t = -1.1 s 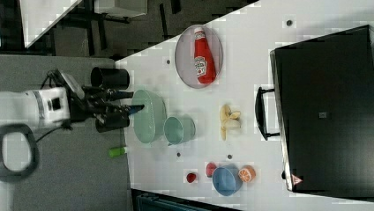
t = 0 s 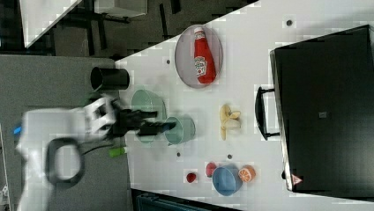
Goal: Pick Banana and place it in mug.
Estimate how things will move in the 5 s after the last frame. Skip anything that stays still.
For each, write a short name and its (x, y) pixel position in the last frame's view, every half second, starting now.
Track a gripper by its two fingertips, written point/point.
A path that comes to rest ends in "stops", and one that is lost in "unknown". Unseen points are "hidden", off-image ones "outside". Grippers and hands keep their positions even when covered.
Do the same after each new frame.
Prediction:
peeled toy banana: (230, 121) (230, 121) (228, 120) (224, 120) (220, 120) (199, 120) (165, 123) (158, 128) (151, 133) (157, 134) (174, 131)
black robot gripper: (176, 125)/(158, 114) (206, 119)/(188, 120) (224, 115)/(208, 123) (223, 117)/(211, 122) (223, 118)/(214, 121) (204, 119)/(197, 120) (170, 122)/(163, 122) (162, 128)/(156, 128) (155, 135)/(149, 134) (157, 138)/(149, 135) (169, 139)/(155, 133)

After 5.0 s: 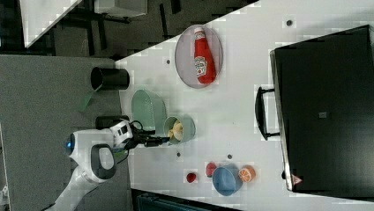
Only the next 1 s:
black robot gripper: (170, 139)/(155, 132) (155, 130)/(139, 118) (141, 121)/(123, 105)

